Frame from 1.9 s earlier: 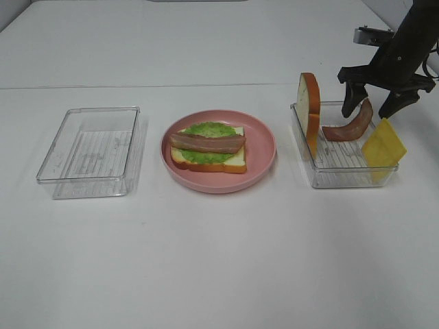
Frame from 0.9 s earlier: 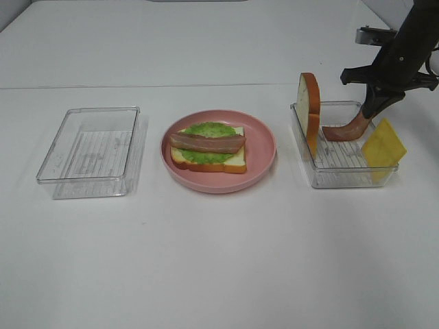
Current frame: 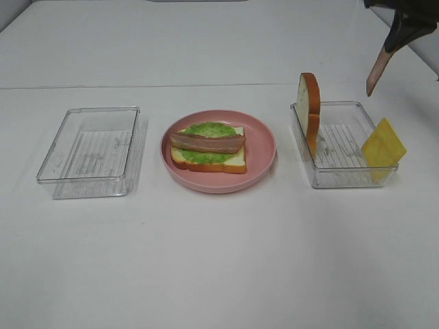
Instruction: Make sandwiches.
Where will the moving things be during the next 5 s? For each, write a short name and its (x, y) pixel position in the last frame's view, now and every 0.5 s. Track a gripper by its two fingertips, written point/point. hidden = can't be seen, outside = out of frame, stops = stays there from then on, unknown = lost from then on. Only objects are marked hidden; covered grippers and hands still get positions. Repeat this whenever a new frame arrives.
bacon strip: (381, 65) (324, 24) (209, 20) (185, 89) (179, 113) (202, 131) (210, 135) (213, 137) stops
black robot gripper: (387, 51)/(390, 51) (342, 3)/(345, 3) outside (182, 86)/(185, 87) (190, 106)/(193, 108) (216, 122)/(219, 123) (216, 123)/(234, 126) (210, 105)/(254, 111) (220, 68)/(277, 77) (254, 39)/(316, 41) (343, 86)/(408, 92)

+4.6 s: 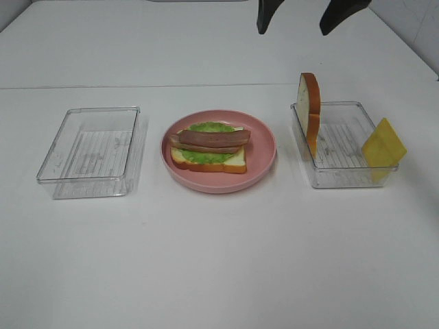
yellow cheese slice: (383, 149) (383, 149) (383, 149) (383, 149) (383, 149) (383, 149) (389, 135) (395, 38) (282, 19) (198, 65) (192, 115)
black robot gripper: (261, 34)/(324, 34) (358, 97)/(423, 103) (370, 127)/(430, 134) (365, 144)/(414, 148) (379, 148)/(404, 145) (386, 151)/(399, 147) (396, 138)/(401, 135) (400, 38)/(404, 38) (286, 14)/(290, 15) (200, 67)/(203, 69) (190, 116)/(193, 118)

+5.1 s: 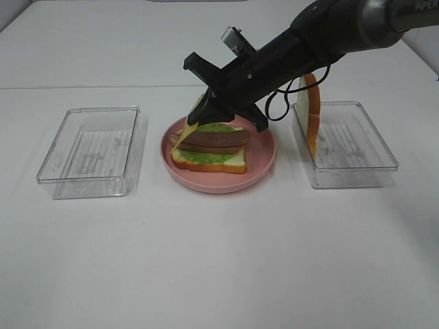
yellow cheese slice: (191, 122) (191, 136) (201, 136) (203, 140) (205, 143) stops
black robot gripper: (189, 123)/(192, 125) (196, 137)/(200, 137) (211, 141)/(214, 140) (207, 114)/(230, 119) (203, 87)/(246, 97) (268, 24)/(322, 37) (315, 57)/(372, 61) (302, 69)/(355, 72) (284, 97)/(332, 98) (286, 108)/(325, 107) (299, 109)/(319, 105)

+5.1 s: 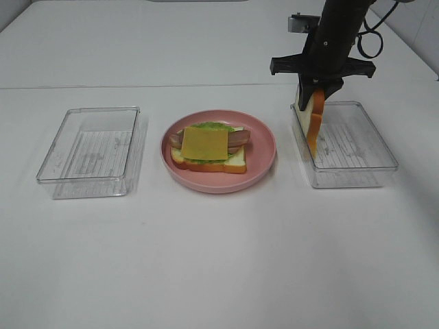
white bread slice: (309, 114) (312, 109) (281, 71) (226, 67) (198, 104) (198, 120) (201, 126) (205, 132) (209, 135) (210, 137) (211, 138)
black robot gripper: (302, 110)/(318, 105) (306, 104)/(321, 98) (279, 62)/(296, 62) (229, 57)/(247, 63) (201, 94)/(220, 103) (199, 110)/(219, 118) (203, 117)/(223, 124) (205, 121)/(233, 135) (212, 119)/(246, 138) (238, 93)/(285, 107) (308, 87)/(374, 87)

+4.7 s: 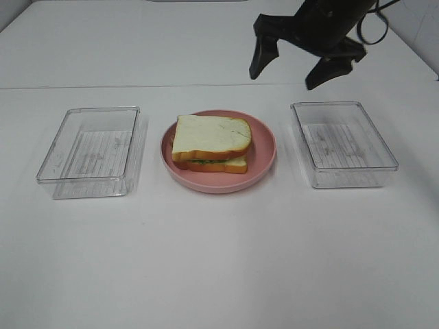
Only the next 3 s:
black robot gripper: (252, 78)/(309, 89) (338, 95)/(405, 92) (374, 106)/(438, 104) outside outside outside outside

